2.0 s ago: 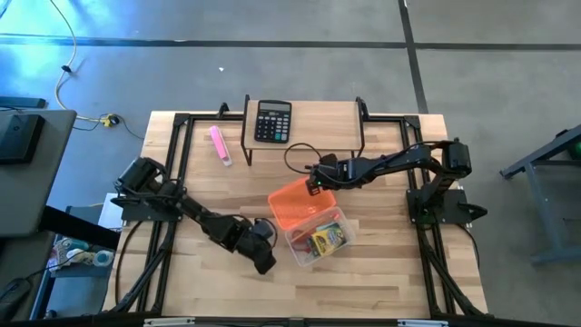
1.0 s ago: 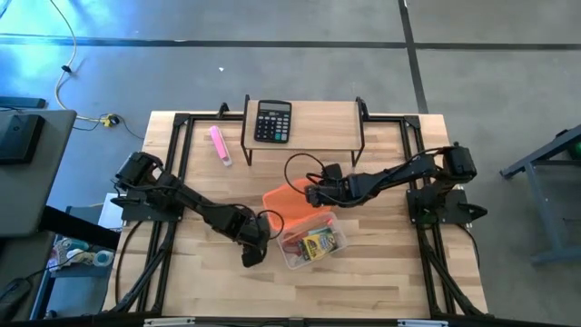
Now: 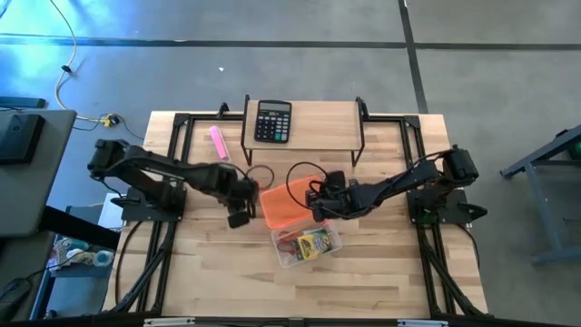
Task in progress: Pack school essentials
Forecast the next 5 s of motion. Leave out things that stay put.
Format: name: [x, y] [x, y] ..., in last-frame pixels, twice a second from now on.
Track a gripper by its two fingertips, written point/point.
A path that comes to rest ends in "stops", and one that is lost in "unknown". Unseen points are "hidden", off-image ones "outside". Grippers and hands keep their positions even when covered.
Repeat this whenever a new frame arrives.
robot's left gripper: [241, 203]/[242, 207] [246, 190]/[246, 190] [259, 183]/[259, 183] [268, 190]/[268, 190] [269, 191]/[269, 191] [269, 193]/[269, 193] [268, 193]/[268, 193] [268, 193]/[268, 193] [269, 193]/[269, 193] [270, 197]/[270, 197] [270, 208]/[270, 208]
robot's right gripper: [320, 183]/[320, 183] [320, 179]/[320, 179] [319, 176]/[319, 176] [318, 177]/[318, 177] [315, 182]/[315, 182] [311, 184]/[318, 181] [308, 199]/[315, 195] [319, 254]/[325, 248] [321, 259]/[327, 252] [313, 252]/[319, 246] [310, 248]/[317, 243]

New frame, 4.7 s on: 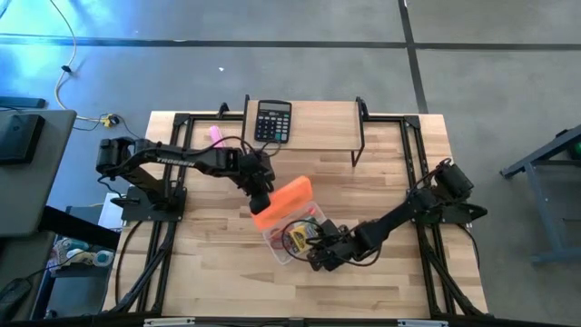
clear pencil box with orange lid: [291, 221] [293, 225] [295, 228] [296, 229] [295, 229] [297, 226] [299, 222] stops
robot's left gripper: [270, 202]/[270, 202] [275, 209]/[275, 209] [272, 214]/[272, 214] [260, 222]/[260, 222] [259, 226]/[259, 226] [257, 234]/[257, 234] [254, 244]/[254, 244] [259, 246]/[259, 246] [262, 247]/[262, 247] [267, 234]/[267, 234] [269, 224]/[269, 224]
robot's right gripper: [311, 250]/[317, 245] [310, 247]/[316, 242] [307, 252]/[313, 247] [299, 243]/[305, 238] [301, 235]/[307, 230] [302, 232]/[308, 227] [301, 227]/[308, 224] [313, 205]/[320, 203] [331, 201]/[340, 198] [332, 210]/[341, 207] [334, 220]/[343, 218]

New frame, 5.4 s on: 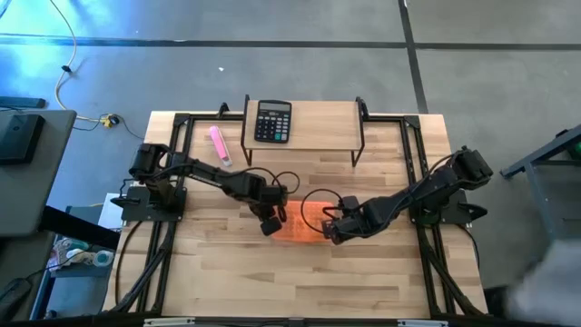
robot's left gripper: [271, 217]/[271, 217] [270, 218]/[270, 218] [265, 215]/[265, 215] [258, 197]/[258, 197] [256, 167]/[256, 167] [242, 149]/[242, 149] [240, 150]/[240, 150] [244, 173]/[244, 173] [234, 185]/[234, 185] [227, 188]/[227, 188] [229, 183]/[229, 183]
robot's right gripper: [335, 228]/[344, 226] [335, 225]/[345, 224] [337, 225]/[347, 224] [349, 203]/[357, 200] [368, 168]/[373, 159] [384, 159]/[385, 156] [374, 173]/[374, 172] [369, 184]/[369, 184] [371, 164]/[371, 164] [371, 158]/[371, 158] [366, 172]/[366, 172]

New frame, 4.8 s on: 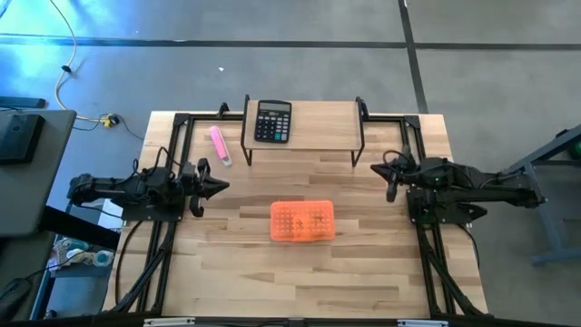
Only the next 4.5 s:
robot's right gripper: [370, 167]/[370, 167] [359, 181]/[359, 181] [358, 186]/[358, 186] [361, 172]/[361, 172] stops

